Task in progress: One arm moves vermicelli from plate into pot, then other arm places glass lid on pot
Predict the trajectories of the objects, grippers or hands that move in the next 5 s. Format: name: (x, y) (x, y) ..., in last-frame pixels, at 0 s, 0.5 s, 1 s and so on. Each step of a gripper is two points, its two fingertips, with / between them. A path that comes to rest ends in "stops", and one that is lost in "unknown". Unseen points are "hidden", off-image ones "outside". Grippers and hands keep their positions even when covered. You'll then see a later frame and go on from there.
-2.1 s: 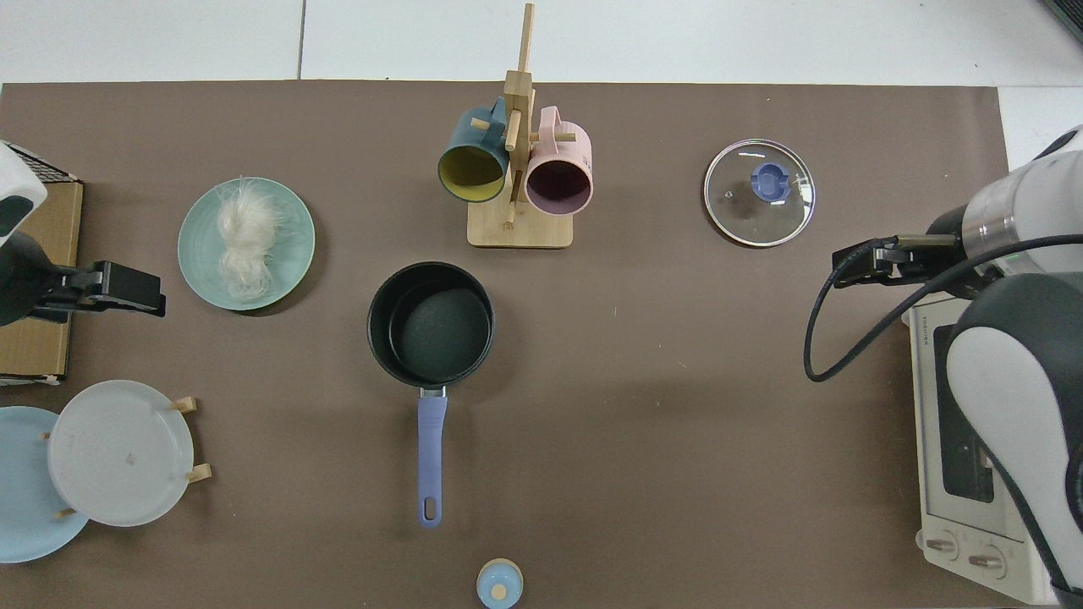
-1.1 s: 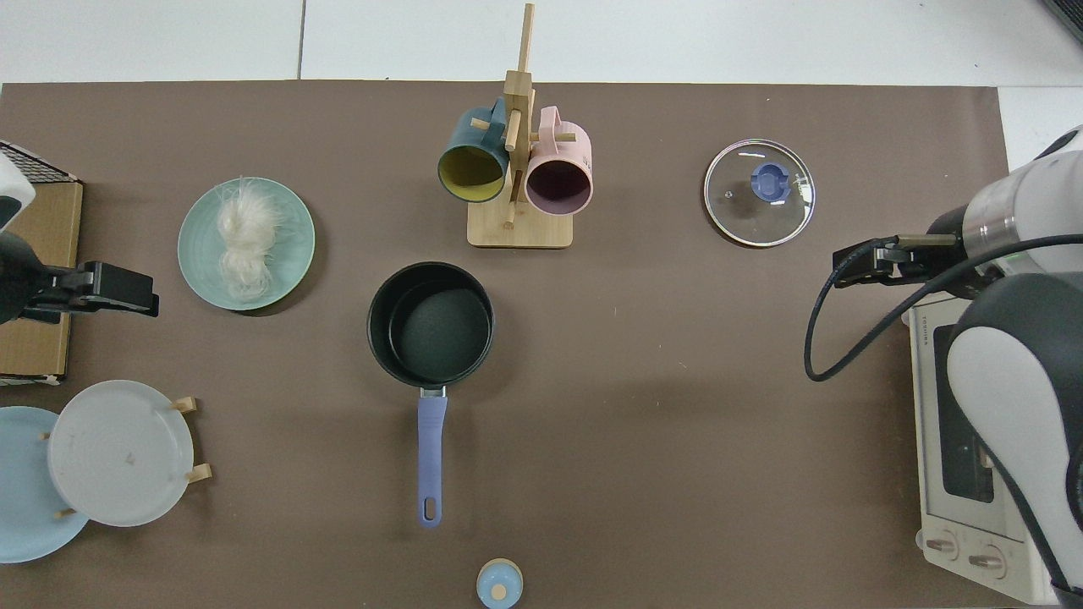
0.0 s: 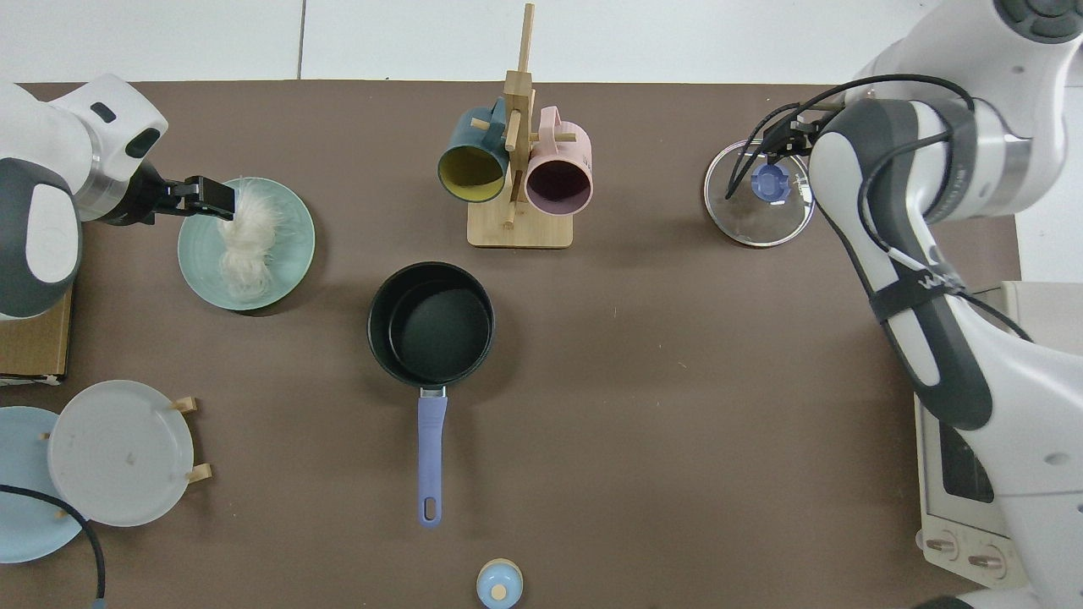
white vermicelli bundle: (247, 242) (247, 242) (247, 242) (247, 242) (248, 242) (242, 237) (216, 240) (184, 262) (176, 321) (177, 326) (193, 326)
glass lid with blue knob: (758, 193) (758, 193) (758, 193) (758, 193) (760, 194) (768, 187) (782, 224) (761, 296) (591, 345) (596, 329) (601, 323)
robot's left gripper: (230, 212)/(157, 216) (264, 207)/(200, 212) (281, 216)/(221, 221) (289, 231)/(231, 237) (280, 239)/(251, 242) (277, 238)/(256, 240) (246, 228)/(222, 229) (220, 259)/(193, 261) (216, 324)/(187, 326) (217, 320)/(188, 321) (228, 319)/(199, 321)
robot's right gripper: (837, 163)/(772, 157) (794, 159)/(736, 154) (793, 172)/(736, 167) (796, 178)/(739, 174) (796, 178)/(758, 177) (794, 175)/(758, 175) (858, 184)/(813, 183) (791, 289)/(743, 284) (622, 335)/(573, 327) (633, 320)/(585, 311) (638, 316)/(590, 308)

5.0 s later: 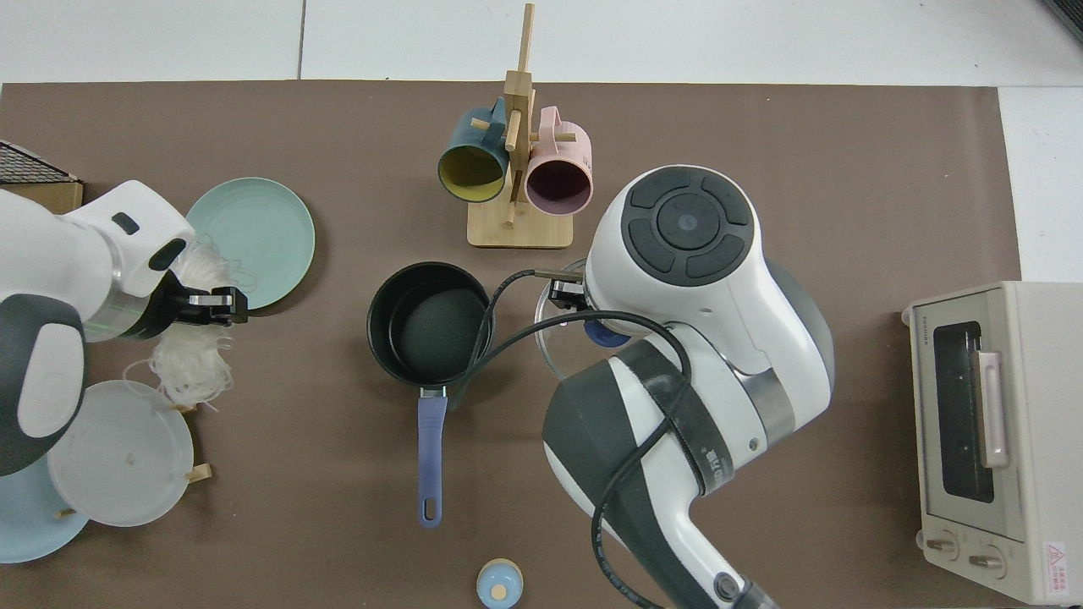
white vermicelli bundle: (193, 326) (369, 330) (433, 330) (439, 333) (440, 330) (440, 330) hidden hidden hidden hidden hidden
glass lid with blue knob: (601, 323) (614, 315) (623, 313) (623, 313) (619, 314) (601, 321) hidden hidden hidden hidden hidden
robot's left gripper: (228, 319)/(199, 321) (389, 314)/(363, 319) (448, 318)/(425, 322) (459, 326)/(431, 330) (434, 299)/(364, 308) (259, 266)/(175, 264) (175, 268)/(83, 267) (181, 272)/(88, 275) (186, 274)/(94, 278) stops
robot's right gripper: (638, 316)/(590, 308) (652, 310)/(604, 301) (663, 308)/(614, 299) (663, 309)/(614, 300) (662, 309)/(613, 301) (627, 317)/(577, 310) (476, 341)/(432, 333) (458, 327)/(415, 319) (453, 319)/(410, 311) stops

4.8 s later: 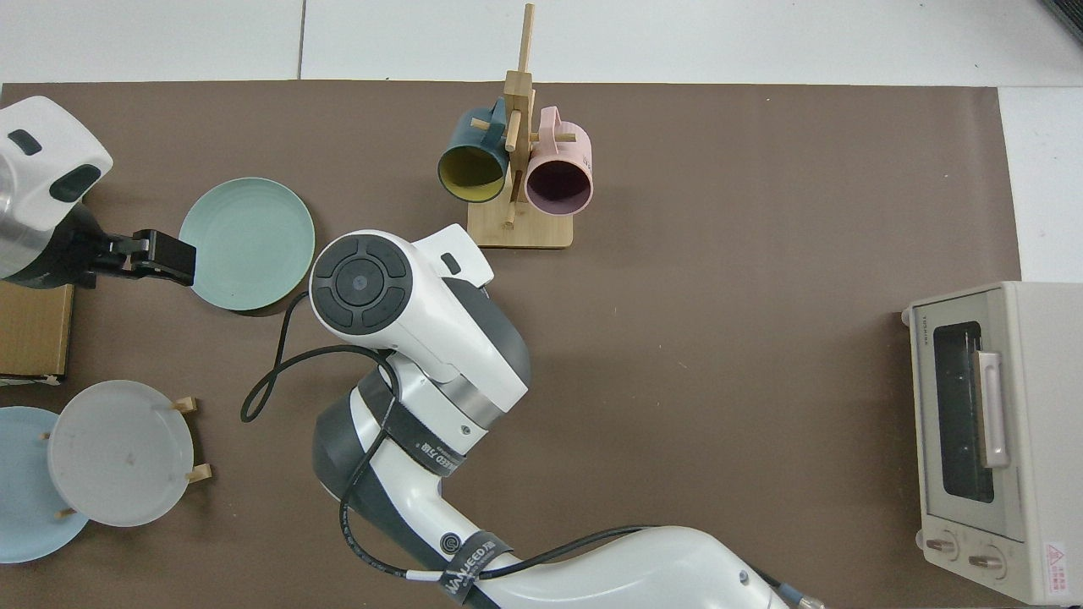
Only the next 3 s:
robot's left gripper: (188, 276)/(96, 279) (191, 276)/(100, 279) (191, 276)/(100, 279) (191, 276)/(100, 279) (191, 276)/(100, 279) (191, 277)/(99, 280) (181, 300)/(87, 298)
robot's right gripper: (449, 315)/(406, 307) (449, 315)/(406, 307) (457, 318)/(399, 307) (472, 304)/(401, 289) (728, 292)/(648, 284) (884, 297)/(807, 293) (922, 310)/(840, 302)

